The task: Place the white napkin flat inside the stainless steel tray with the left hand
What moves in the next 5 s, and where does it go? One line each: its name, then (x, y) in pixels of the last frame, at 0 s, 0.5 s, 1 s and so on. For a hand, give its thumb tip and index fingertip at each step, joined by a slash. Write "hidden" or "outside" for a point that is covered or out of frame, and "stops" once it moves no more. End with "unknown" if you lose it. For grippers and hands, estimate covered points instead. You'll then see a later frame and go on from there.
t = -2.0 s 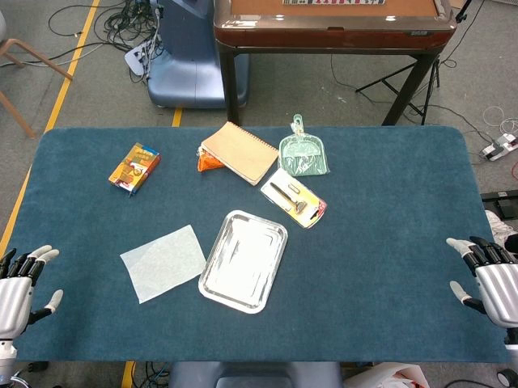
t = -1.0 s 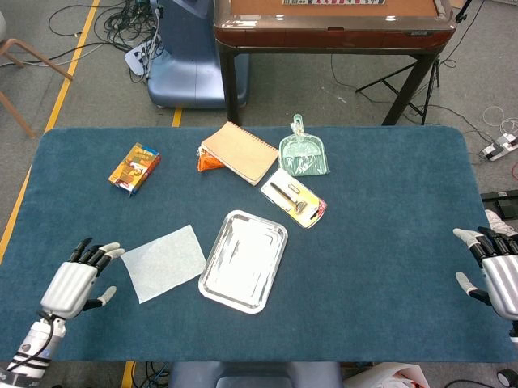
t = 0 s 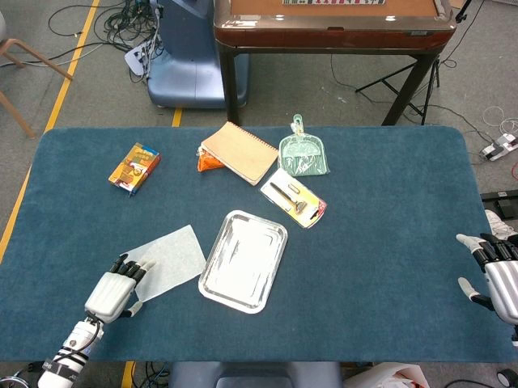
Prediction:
white napkin: (164, 264) (164, 264) (164, 264) (164, 263) (165, 262) (167, 258) (171, 251) (172, 245) (180, 239) (200, 240) (228, 250)
left robot hand: (142, 302)/(155, 262) (146, 302)/(158, 263) (149, 302)/(162, 263) (150, 302)/(163, 263) (149, 299)/(159, 261) (148, 293)/(155, 256) (150, 277)/(155, 250) (154, 263)/(159, 236) (165, 244)/(169, 218) (186, 242)/(190, 214) (212, 264)/(219, 228)
right robot hand: (460, 279)/(457, 236) (462, 280)/(459, 237) (463, 280)/(462, 238) (466, 282)/(464, 239) (468, 283)/(467, 240) (468, 283)/(468, 240) (470, 283)/(469, 240) (469, 283)/(469, 240) (471, 284)/(472, 240) (473, 285)/(474, 241) (476, 287)/(478, 243)

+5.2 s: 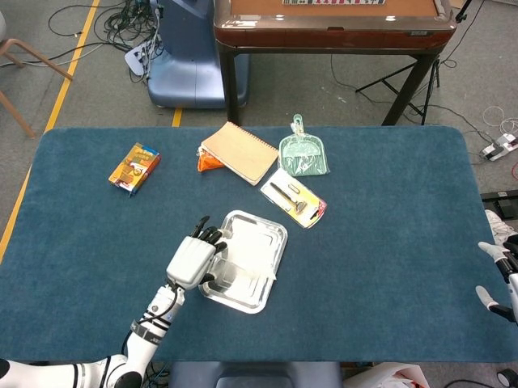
white napkin: (240, 254) (241, 258) (244, 258) (248, 258) (250, 259) (250, 259) (250, 259) (250, 259) (249, 258) (246, 257) (243, 258)
left robot hand: (222, 273)/(231, 234) (227, 285)/(234, 250) (232, 291)/(244, 259) (237, 292)/(253, 263) (232, 285)/(247, 257) (226, 270)/(239, 245) (242, 266)/(255, 243) (258, 265)/(271, 243) (261, 263)/(274, 243) (255, 259)/(265, 238) (241, 254)/(249, 233)

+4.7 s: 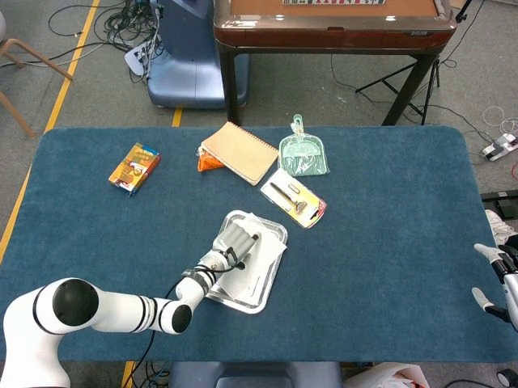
left robot hand: (249, 255)/(259, 234) (236, 254)/(243, 233) (237, 255)/(244, 234) (195, 255)/(202, 230) (189, 278)/(199, 255) (191, 284)/(202, 261) (193, 287)/(204, 264) (196, 292)/(206, 269) (198, 292)/(209, 269) (201, 293)/(212, 271) (197, 288)/(209, 263)
right robot hand: (474, 289)/(475, 246) (473, 289)/(474, 247) (469, 289)/(471, 246) (465, 289)/(465, 246) stops

